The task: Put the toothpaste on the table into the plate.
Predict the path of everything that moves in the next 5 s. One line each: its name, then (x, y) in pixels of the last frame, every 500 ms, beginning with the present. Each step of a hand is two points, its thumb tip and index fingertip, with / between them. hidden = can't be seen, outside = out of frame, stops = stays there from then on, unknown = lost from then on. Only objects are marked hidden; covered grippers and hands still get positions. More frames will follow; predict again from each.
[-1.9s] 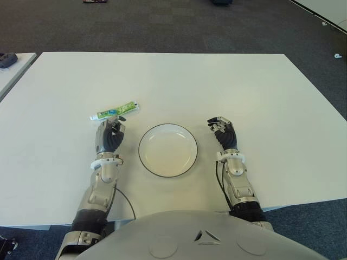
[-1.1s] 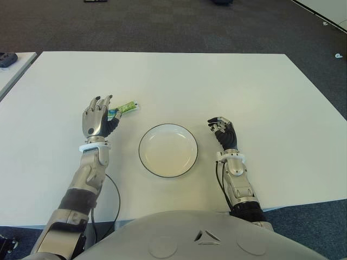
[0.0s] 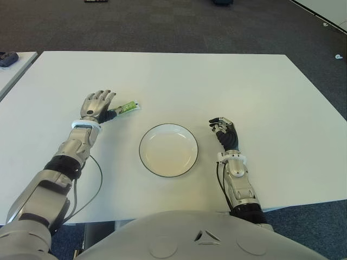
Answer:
left robot hand: (120, 108)/(115, 94) (125, 112)/(122, 99) (123, 119)/(123, 106) (119, 121)/(121, 108) (115, 123)/(119, 110) (115, 124)/(119, 110) (115, 122)/(119, 110) (115, 119)/(120, 108) (114, 116)/(120, 107) stops
right robot hand: (215, 127)/(209, 121) (215, 127)/(209, 122) (216, 127)/(210, 122) (216, 127)/(211, 122) (217, 127)/(211, 122) (218, 128)/(212, 122) (219, 128)/(213, 123) (220, 128)/(214, 123) (221, 128)/(215, 123) stops

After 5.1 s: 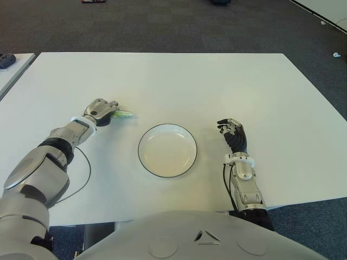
green toothpaste tube: (112, 113) (111, 113) (114, 107) (120, 93) (125, 83) (143, 89) (166, 111) (178, 132) (178, 144) (176, 147) (174, 149)
left robot hand: (113, 115)/(118, 107) (113, 115)/(117, 108) (117, 109)/(121, 102) (121, 97)/(127, 90) (126, 87)/(132, 80) (142, 94)/(150, 86) (162, 114)/(171, 107) (173, 134)/(184, 128) (175, 145)/(185, 141) (173, 149)/(183, 144) (172, 151)/(185, 141)

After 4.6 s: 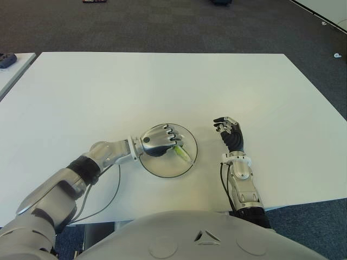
left robot hand: (172, 149)/(183, 145) (172, 151)/(185, 140) (171, 153)/(188, 136) (169, 150)/(187, 128) (164, 126)/(175, 102) (156, 106)/(161, 83) (140, 100)/(141, 89) (132, 105)/(137, 101) (134, 111)/(139, 107) (135, 117)/(140, 114) (135, 119)/(140, 116)

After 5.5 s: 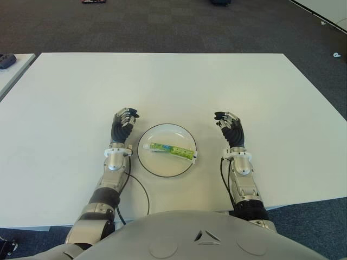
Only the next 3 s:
left robot hand: (134, 118)/(139, 116) (132, 118)/(137, 115) (129, 120)/(134, 118) (126, 122)/(130, 120) (122, 125)/(127, 122) stops
right robot hand: (220, 121)/(214, 114) (216, 125)/(210, 119) stops

